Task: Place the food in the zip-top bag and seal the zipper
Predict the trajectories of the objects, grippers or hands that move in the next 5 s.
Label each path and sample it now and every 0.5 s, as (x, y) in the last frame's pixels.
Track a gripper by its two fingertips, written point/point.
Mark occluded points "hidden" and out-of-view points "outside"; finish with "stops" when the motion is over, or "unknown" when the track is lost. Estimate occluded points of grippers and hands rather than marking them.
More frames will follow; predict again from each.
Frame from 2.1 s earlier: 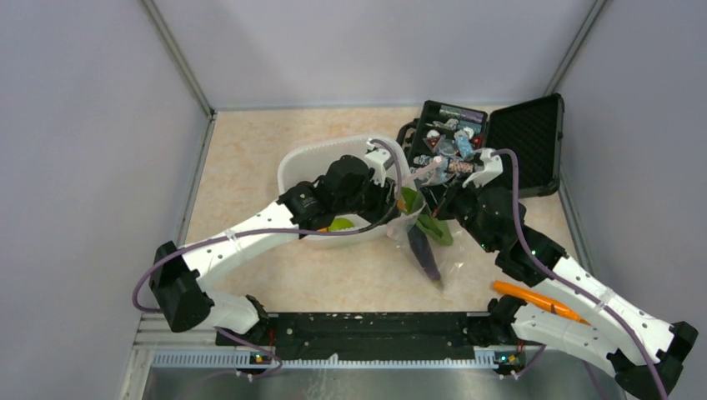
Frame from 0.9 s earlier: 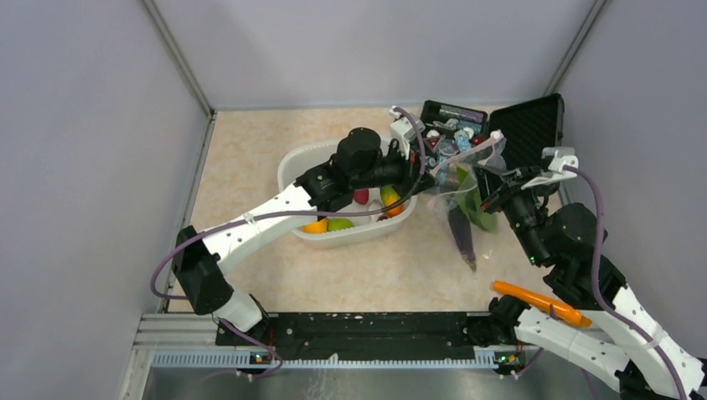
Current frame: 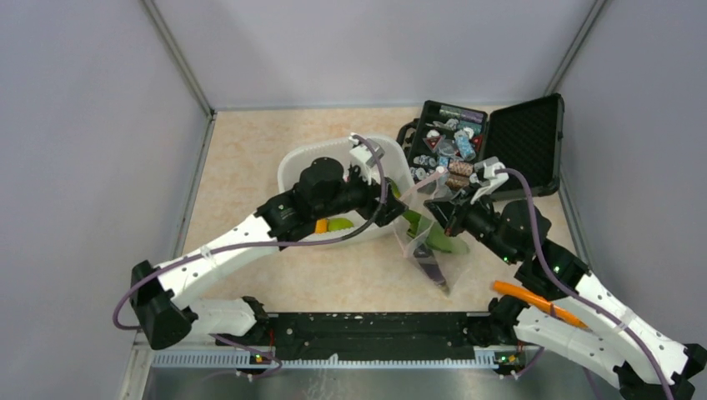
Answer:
clear zip-top bag: (432, 229) (426, 233) (426, 243) stops
dark round fruit: hidden hidden (326, 190) (326, 190) (327, 190) (329, 187) (336, 179) (349, 182) (383, 200) hidden hidden
robot's left gripper: (389, 192)/(408, 208) (330, 172)/(361, 181) (313, 177)/(341, 179) (317, 173)/(344, 176) (316, 184)/(341, 187) (320, 188)/(339, 191) (327, 172)/(345, 174) (343, 179)/(358, 183) (381, 194)/(391, 207) (405, 208)/(416, 224) (411, 200)/(424, 215)
robot's right gripper: (426, 200)/(426, 200) (423, 207)/(423, 207) (414, 210)/(414, 210) (415, 210)/(415, 210) (414, 210)/(414, 210) (415, 210)/(415, 210) (417, 208)/(417, 208) stops

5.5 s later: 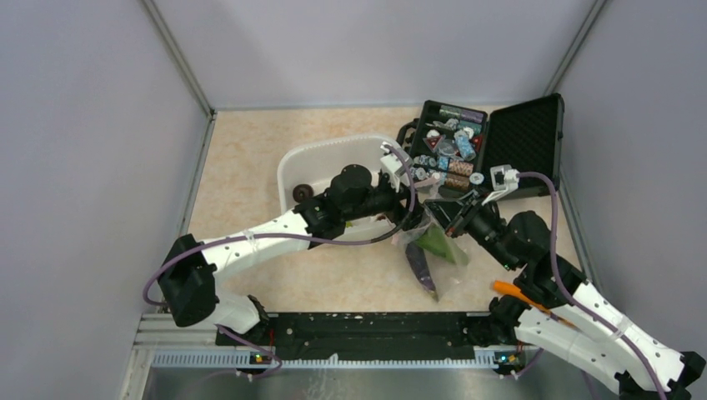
long green vegetable: (439, 243) (435, 237) (432, 231) (428, 232) (424, 234) stops
dark round fruit: (303, 193) (303, 193) (303, 193) (303, 193) hidden hidden (303, 193) (303, 193) hidden hidden (338, 173)
robot's left gripper: (417, 195)/(434, 213) (410, 190)/(427, 210) (403, 181)/(426, 201) (390, 184)/(414, 207) (320, 161)/(353, 167) (307, 176)/(338, 178) (297, 180)/(327, 182) (296, 188)/(324, 190) (304, 195)/(324, 196) (316, 185)/(335, 185) (327, 175)/(346, 176)
robot's right gripper: (425, 200)/(425, 200) (445, 199)/(445, 199) (452, 196)/(452, 196) (446, 198)/(446, 198) stops

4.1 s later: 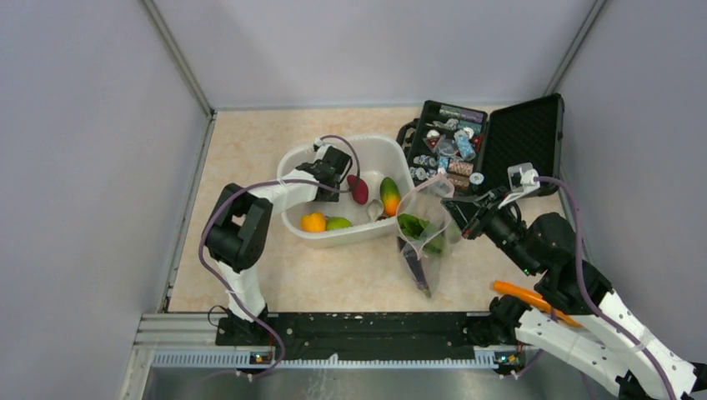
clear zip-top bag: (425, 230) (425, 230) (425, 230) (421, 229) (422, 229) (428, 234) (437, 241) (439, 236) (454, 230) (445, 239) (443, 236)
purple eggplant: (414, 267) (414, 267) (414, 267) (411, 265) (411, 265) (415, 266) (421, 267) (420, 267) (431, 262) (434, 274) (429, 271)
long green vegetable: (422, 233) (422, 233) (422, 233) (420, 234) (420, 235) (428, 239) (441, 243) (440, 242) (451, 231) (442, 242) (438, 241)
dark round fruit: hidden hidden (338, 173) (367, 166) (402, 193) (413, 201) hidden (430, 218) (458, 213) hidden hidden
robot's left gripper: (307, 194)/(326, 196) (319, 179)/(339, 179) (331, 173)/(350, 174) (367, 166)/(379, 176) (407, 187)/(412, 206) (419, 201)/(427, 220) (421, 199)/(433, 219) (414, 189)/(430, 215) (380, 163)/(407, 189) (382, 172)/(411, 191) (272, 163)/(304, 158)
robot's right gripper: (443, 197)/(443, 197) (442, 198)/(442, 198) (442, 198)/(442, 198) (436, 199)/(436, 199) (435, 199)/(435, 199) (436, 197)/(436, 197) (437, 199)/(437, 199) (439, 199)/(439, 199) (487, 195)/(487, 195) (456, 200)/(456, 200) (457, 199)/(457, 199)

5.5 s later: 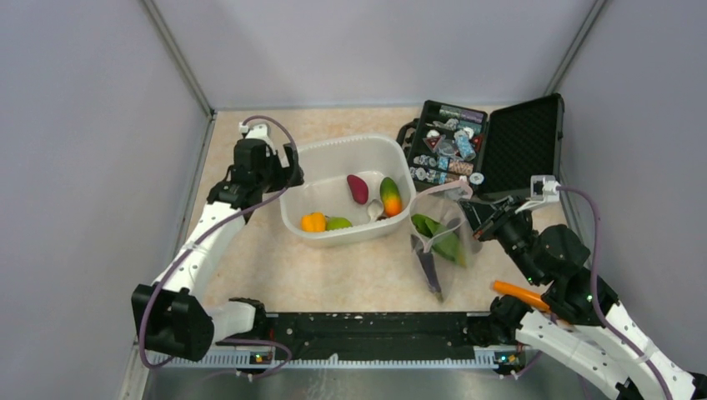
green pear: (339, 225) (340, 225) (341, 226) (338, 228) (337, 227) (339, 212) (341, 199) (372, 189) (401, 192) (416, 194) (421, 202)
robot's left gripper: (272, 178)/(302, 172) (322, 190)/(348, 196) (323, 216)/(350, 222) (331, 227)/(354, 233) (332, 226)/(352, 232) (333, 201)/(355, 208) (333, 187)/(355, 193) (369, 180)/(384, 192) (407, 187)/(417, 207) (415, 187)/(430, 208) (415, 188)/(432, 210)
robot's right gripper: (460, 198)/(460, 198) (459, 199)/(459, 199) (459, 199)/(459, 199) (459, 199)/(459, 199) (458, 199)/(458, 199) (458, 199)/(458, 199) (457, 199)/(457, 199) (445, 198)/(445, 198) (434, 200)/(434, 200) stops

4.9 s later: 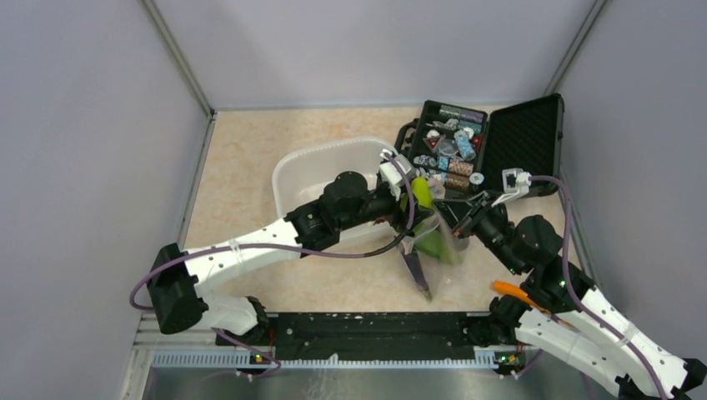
clear zip-top bag: (433, 238) (434, 235) (436, 236) (436, 236) (435, 234) (430, 221) (427, 219) (433, 229) (434, 236) (429, 239) (428, 240)
purple eggplant: (415, 269) (418, 270) (421, 270) (424, 272) (422, 269) (406, 253) (403, 251) (411, 261) (417, 269) (418, 274) (419, 275)
long green vegetable: (432, 242) (434, 244) (438, 245) (439, 245) (436, 242) (424, 227) (422, 227) (425, 234) (427, 241) (427, 246) (426, 247)
green pear: (420, 196) (422, 217) (420, 219) (420, 219) (421, 217) (434, 209) (437, 213) (450, 226) (453, 233) stops
robot's left gripper: (416, 189)/(432, 210) (412, 184)/(432, 210) (387, 172)/(414, 195) (387, 194)/(403, 206) (399, 205)/(399, 206) (414, 182)/(414, 182) (414, 178)/(414, 178) (412, 185)/(412, 185) (400, 195)/(406, 198) (363, 174)/(385, 183) (334, 170)/(361, 174)
robot's right gripper: (434, 199)/(434, 199) (441, 198)/(441, 198) (444, 198)/(444, 198) (444, 199)/(444, 199) (444, 199)/(444, 199) (462, 196)/(462, 196) (457, 199)/(457, 199) (449, 199)/(449, 199) (444, 198)/(444, 198) (422, 196)/(422, 196) (416, 197)/(416, 197)

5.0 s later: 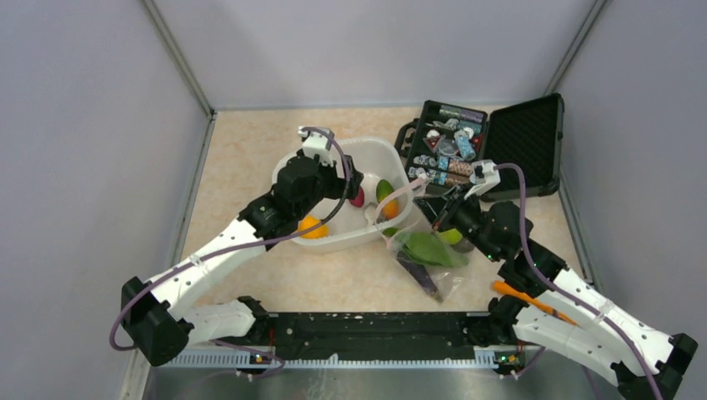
clear zip-top bag: (429, 240) (427, 237) (429, 234) (435, 234) stops
long green vegetable: (426, 248) (425, 245) (428, 243) (437, 242) (441, 242) stops
green pear: (449, 235) (448, 233) (449, 230) (455, 229) (460, 229) (462, 230) (462, 230) (462, 230) (460, 229) stops
white garlic bulb: (371, 213) (371, 213) (371, 213) (371, 213) hidden (356, 215) stops
robot's left gripper: (334, 170)/(362, 175) (322, 174)/(353, 176) (350, 183)/(374, 189) (364, 208)/(385, 214) (367, 225)/(385, 230) (375, 219)/(381, 221) (370, 210)/(371, 211) (352, 191)/(352, 191) (344, 194)/(367, 200) (335, 185)/(358, 191) (347, 185)/(362, 190)
robot's right gripper: (416, 197)/(416, 197) (419, 198)/(419, 198) (435, 197)/(435, 197) (450, 198)/(450, 198) (454, 199)/(454, 199) (455, 199)/(455, 199) (456, 199)/(456, 199) (457, 199)/(457, 199) (454, 199)/(454, 199) (451, 197)/(451, 197) (448, 198)/(448, 198)

